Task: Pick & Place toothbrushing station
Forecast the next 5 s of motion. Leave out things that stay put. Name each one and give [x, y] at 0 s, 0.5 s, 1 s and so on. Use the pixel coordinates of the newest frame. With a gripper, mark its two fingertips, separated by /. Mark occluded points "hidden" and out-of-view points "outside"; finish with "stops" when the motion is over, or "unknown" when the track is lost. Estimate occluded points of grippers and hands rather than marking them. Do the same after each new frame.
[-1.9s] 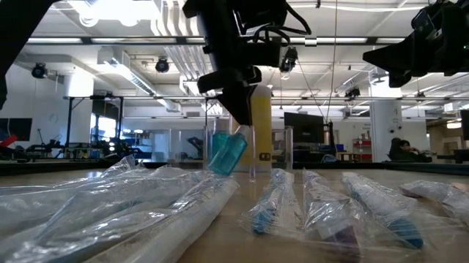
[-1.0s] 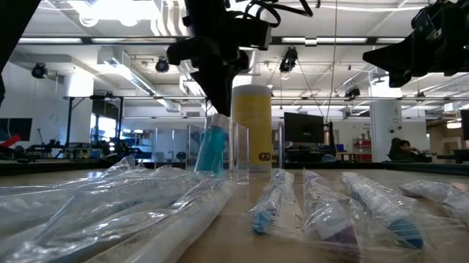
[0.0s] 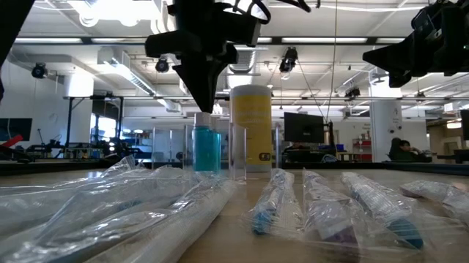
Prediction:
blue mouthwash bottle: [202, 145] [203, 145] [203, 145] [203, 145] [203, 145] [203, 145] [203, 145] [203, 145] [204, 145] [208, 145] [212, 145]
robot's left gripper: [205, 111]/[205, 111] [209, 107]/[209, 107] [199, 66]/[199, 66] [153, 89]/[153, 89] [133, 138]/[134, 139] [131, 145]/[131, 145] [138, 147]/[138, 147] [145, 149]/[145, 149] [149, 148]/[149, 148] [150, 147]/[151, 147] [154, 145]/[155, 145]
robot's right gripper: [363, 57]/[363, 57] [363, 57]/[363, 57] [363, 59]/[363, 59] [353, 74]/[353, 74] [337, 66]/[337, 67] [308, 91]/[307, 92] [289, 117]/[289, 117] [279, 132]/[279, 132] [275, 138]/[274, 138] [273, 143]/[273, 143] [277, 136]/[277, 136]

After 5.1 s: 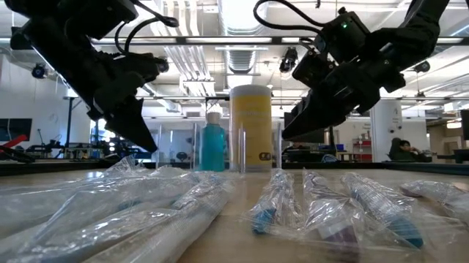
blue mouthwash bottle: [213, 145] [223, 147] [232, 148] stops
blue mouthwash bottle: [215, 146] [221, 147] [226, 147] stops
clear plastic organizer: [219, 153] [228, 153] [235, 153] stops
robot's left gripper: [156, 144]/[156, 144] [166, 140]/[166, 140] [172, 137]/[172, 137] [159, 135]/[159, 135] [154, 43]/[154, 43] [124, 30]/[124, 30] [115, 61]/[115, 61] [112, 66]/[112, 65] [109, 72]/[108, 72] stops
robot's right gripper: [282, 134]/[282, 134] [297, 127]/[297, 127] [301, 130]/[301, 130] [325, 102]/[325, 103] [341, 26]/[341, 26] outside outside outside outside outside outside

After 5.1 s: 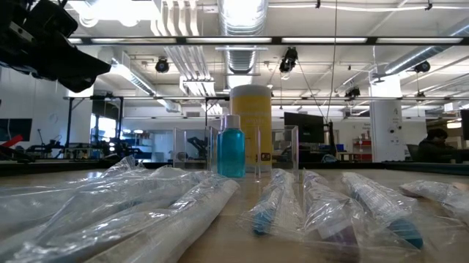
blue mouthwash bottle: hidden hidden hidden hidden hidden hidden [295, 54] [270, 69] [250, 84] [247, 95] [247, 106]
robot's left gripper: [106, 74]/[106, 73] [107, 74]/[106, 73] [106, 74]/[106, 73] [106, 74]/[106, 73] [107, 74]/[106, 74] [107, 75]/[106, 74] [107, 75]/[106, 74] [107, 77]/[106, 76] [103, 89]/[103, 89] stops
robot's right gripper: outside outside outside outside outside outside/[354, 3] [297, 37]/[294, 41] [267, 55]/[263, 57] [260, 69]/[255, 70] [258, 80]/[252, 81] [256, 89]/[251, 90]

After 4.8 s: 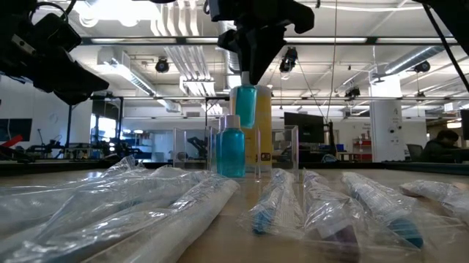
blue mouthwash bottle: [245, 102] [249, 111] [250, 123] [250, 134] [250, 144] stops
robot's left gripper: [103, 91]/[102, 90] [103, 90]/[102, 90] [103, 90]/[102, 90] [103, 90]/[102, 90] [103, 90]/[102, 90] [103, 90]/[102, 90] [103, 91]/[102, 90] [103, 91]/[102, 90] [103, 91]/[102, 90] [98, 99]/[97, 98] [90, 110]/[90, 110]
robot's right gripper: [253, 83]/[248, 84] [255, 93]/[250, 93] [257, 104]/[251, 105] [257, 121]/[251, 122] [251, 116]/[241, 117] [271, 81]/[263, 86] outside outside outside/[431, 2] outside outside

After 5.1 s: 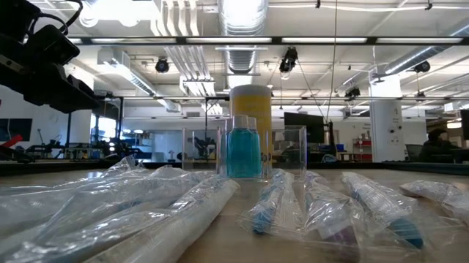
blue mouthwash bottle: hidden hidden hidden hidden hidden hidden hidden [319, 34] [325, 52] [333, 61] [338, 57]
robot's left gripper: [90, 110]/[89, 110] [91, 110]/[90, 109] [91, 109]/[90, 109] [91, 109]/[90, 109] [91, 109]/[90, 108] [90, 109]/[89, 108] [90, 109]/[89, 108] [94, 102]/[92, 102] [101, 93]/[100, 92] [105, 86]/[104, 86] [106, 86]/[105, 86]
robot's right gripper: outside outside outside outside outside outside outside outside/[344, 5] [330, 39]/[327, 42] [358, 32]/[351, 36] [354, 43]/[347, 44]

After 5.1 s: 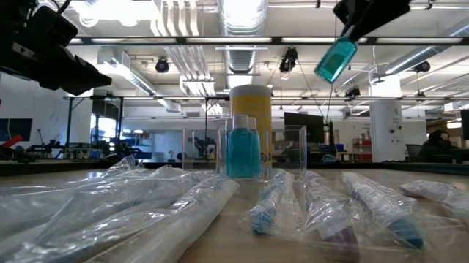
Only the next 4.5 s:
blue mouthwash bottle: [339, 56] [307, 69] [276, 82] [262, 95] [260, 108] [258, 121] [255, 139] [254, 148] stops
robot's left gripper: [107, 87]/[106, 86] [114, 90]/[113, 89] [113, 91]/[113, 91] [112, 93]/[112, 93] [112, 95]/[111, 94] [110, 98]/[110, 97] [110, 98]/[110, 98] [110, 98]/[110, 98] [107, 104]/[107, 104] [113, 110]/[112, 110]
robot's right gripper: [346, 40]/[340, 42] [300, 57]/[293, 59] [268, 59]/[261, 61] [263, 81]/[256, 82] [258, 88]/[251, 89] [261, 105]/[254, 105] [265, 112]/[254, 114] [276, 96]/[262, 99] [282, 50]/[276, 54] [313, 43]/[312, 44]

